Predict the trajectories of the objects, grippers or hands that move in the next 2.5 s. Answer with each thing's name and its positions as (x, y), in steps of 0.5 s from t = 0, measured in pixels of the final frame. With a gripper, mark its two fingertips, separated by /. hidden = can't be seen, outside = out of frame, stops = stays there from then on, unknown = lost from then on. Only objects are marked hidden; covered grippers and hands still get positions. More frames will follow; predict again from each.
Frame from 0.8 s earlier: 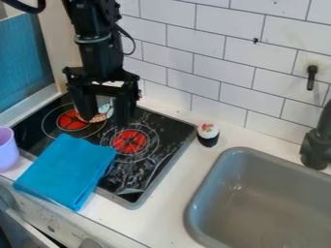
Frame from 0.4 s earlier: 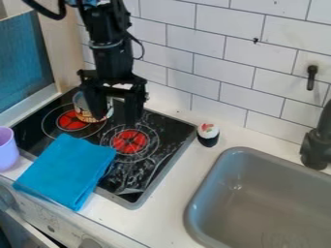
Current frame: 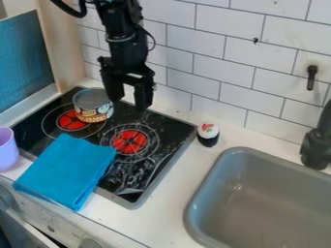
mushroom tin can: (93, 105) (93, 105) (93, 105) (91, 106) (64, 116) (42, 127)
black robot gripper: (116, 101)/(141, 111) (110, 92)/(132, 102) (105, 86)/(126, 96) (103, 91)/(124, 100) (71, 101)/(92, 110) (46, 109)/(68, 116)

